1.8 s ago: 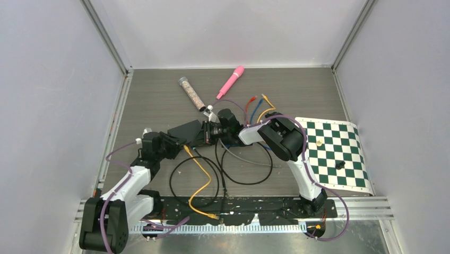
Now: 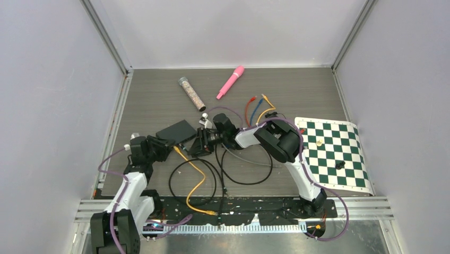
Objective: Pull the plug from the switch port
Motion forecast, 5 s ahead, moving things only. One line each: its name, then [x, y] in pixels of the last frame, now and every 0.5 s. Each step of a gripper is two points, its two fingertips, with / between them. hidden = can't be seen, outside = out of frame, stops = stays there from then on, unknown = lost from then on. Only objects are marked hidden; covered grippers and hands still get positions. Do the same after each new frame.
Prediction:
robot's right gripper: [188, 155]/[192, 156] [180, 147]/[185, 151] [178, 142]/[181, 146] [178, 143]/[181, 148] [177, 142]/[178, 145] [176, 140]/[178, 145] [176, 142]/[178, 146] [177, 143]/[178, 145] [181, 146]/[182, 147] [186, 151]/[187, 152] [194, 159]/[194, 159]

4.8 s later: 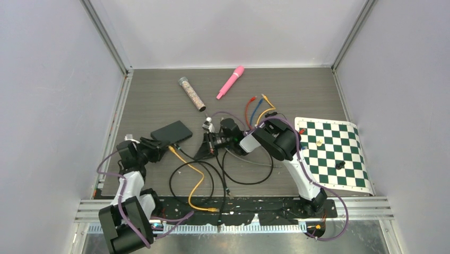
black network switch: [172, 134] [171, 135] [171, 136] [170, 136] [170, 136] [170, 136] [172, 137] [177, 138] [182, 139] [184, 142] [186, 143]
yellow ethernet cable: [194, 182] [194, 182] [195, 182] [195, 182] [195, 182] [195, 182] [196, 183] [198, 184] [200, 185] [202, 187] [203, 188]
robot's left gripper: [167, 146]/[168, 142] [165, 146]/[166, 142] [168, 148]/[169, 144] [169, 149]/[169, 145] [168, 149]/[169, 145] [168, 148]/[168, 144] [168, 148]/[168, 144] [170, 149]/[170, 144] [177, 151]/[177, 146] stops
robot's right gripper: [194, 159]/[194, 160] [189, 153]/[192, 155] [180, 145]/[184, 148] [176, 148]/[180, 153] [175, 147]/[177, 151] [175, 149]/[176, 151] [174, 149]/[175, 151] [177, 150]/[178, 151] [185, 153]/[186, 154] [187, 154]/[187, 155] [190, 157]/[191, 158]

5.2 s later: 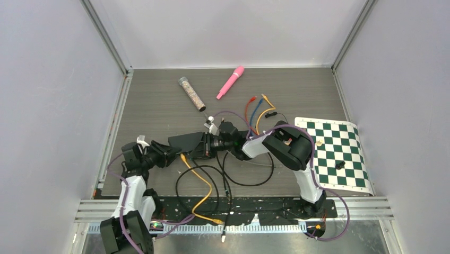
black network switch: [186, 143] [172, 136] [167, 135] [167, 137] [169, 138] [172, 139] [175, 141] [176, 143] [179, 144] [182, 145] [187, 147]
yellow ethernet cable: [203, 190] [195, 182] [192, 180] [194, 181] [196, 182] [197, 183] [199, 184] [202, 185] [204, 186] [208, 188] [212, 189]
black ethernet cable: [204, 190] [197, 183] [196, 180] [197, 181] [199, 182] [201, 182] [203, 183] [204, 185] [205, 186] [206, 188] [209, 191]
robot's left gripper: [177, 152]/[178, 148] [161, 143]/[162, 139] [162, 147]/[163, 143] [164, 148]/[165, 144] [164, 148]/[166, 144] [167, 148]/[169, 144] [170, 150]/[171, 146] [171, 153]/[172, 149] [172, 155]/[174, 150] stops
robot's right gripper: [190, 157]/[191, 158] [194, 160]/[195, 161] [186, 147]/[192, 145] [182, 163]/[187, 159] [181, 156]/[182, 156] [186, 157]/[187, 156] [191, 157]/[191, 157] [194, 159]/[194, 158] [196, 161]/[196, 161] [198, 163]/[198, 163] [204, 164]/[204, 164]

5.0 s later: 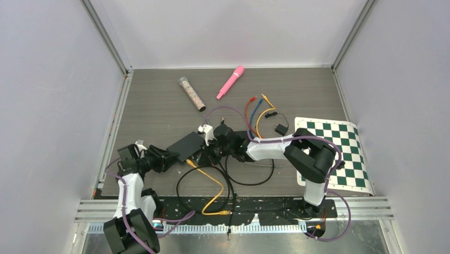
black network switch: [186, 147] [192, 153] [194, 153] [195, 152] [196, 152] [195, 152] [193, 148] [190, 144] [188, 143] stops
yellow ethernet cable: [211, 189] [219, 195] [221, 197] [221, 197] [221, 197] [219, 197] [215, 195] [209, 193] stops
black ethernet cable: [207, 190] [220, 196] [223, 197] [223, 197] [222, 197] [222, 197] [219, 196] [215, 194] [213, 193] stops
robot's left gripper: [175, 158]/[176, 154] [155, 149]/[160, 140] [173, 145]/[188, 140] [172, 155]/[188, 150] [176, 157]/[192, 153] [177, 161]/[192, 156] [176, 162]/[192, 154] [180, 162]/[189, 150] [183, 158]/[189, 145] [186, 149]/[188, 146] [184, 150]/[185, 146]
robot's right gripper: [203, 164]/[203, 164] [210, 171]/[211, 170] [211, 163]/[217, 160] [203, 159]/[210, 159] [201, 164]/[207, 164] [200, 166]/[203, 166] [198, 162]/[199, 162] [193, 157]/[194, 157] [193, 157]/[194, 157] [192, 156]/[193, 156] [188, 153]/[191, 155]

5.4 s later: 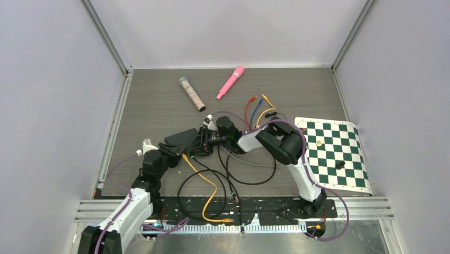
black network switch: [184, 141] [184, 141] [184, 141] [184, 141] [184, 141] [186, 142] [187, 143] [183, 137] [181, 132] stops
robot's left gripper: [184, 150]/[185, 146] [184, 149]/[185, 146] [184, 149]/[185, 146] [184, 149]/[185, 146] [184, 150]/[186, 146] [185, 148]/[186, 145] [186, 150]/[187, 147] [181, 144]/[182, 141] [180, 140]/[181, 137] [180, 139]/[180, 136] [184, 142]/[185, 140]
robot's right gripper: [187, 151]/[190, 154] [188, 151]/[189, 153] [188, 151]/[190, 154] [188, 151]/[190, 154] [189, 153]/[190, 155] [191, 155]/[192, 156] [192, 157]/[193, 158] [187, 150]/[189, 155] [183, 146]/[184, 151] [183, 144]/[183, 148] [188, 150]/[189, 153]

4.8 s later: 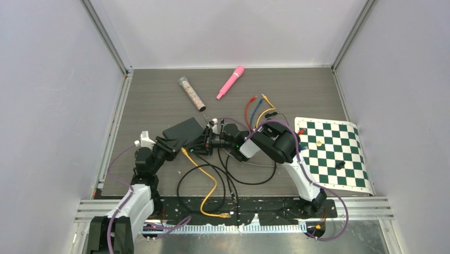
black network switch: [184, 133] [185, 133] [186, 133] [174, 128] [173, 125] [173, 124] [173, 124] [174, 125] [180, 128] [184, 132] [184, 130]
yellow ethernet cable: [205, 185] [205, 186] [205, 187] [200, 179] [200, 179] [200, 178] [200, 178] [201, 178] [204, 181] stops
robot's left gripper: [182, 141]/[183, 138] [185, 140]/[186, 138] [184, 142]/[185, 139] [172, 135]/[172, 132] [173, 133]/[174, 131] [175, 134]/[175, 132] [174, 133]/[175, 131] [174, 133]/[174, 131] [179, 137]/[180, 135] stops
robot's right gripper: [187, 149]/[187, 151] [190, 149]/[190, 151] [190, 151]/[191, 154] [191, 159]/[192, 159] [183, 141]/[185, 146] [178, 141]/[179, 145] [177, 140]/[178, 143] [177, 141]/[177, 142] [184, 146]/[185, 146] [188, 150]/[188, 151] [187, 149]/[187, 149]

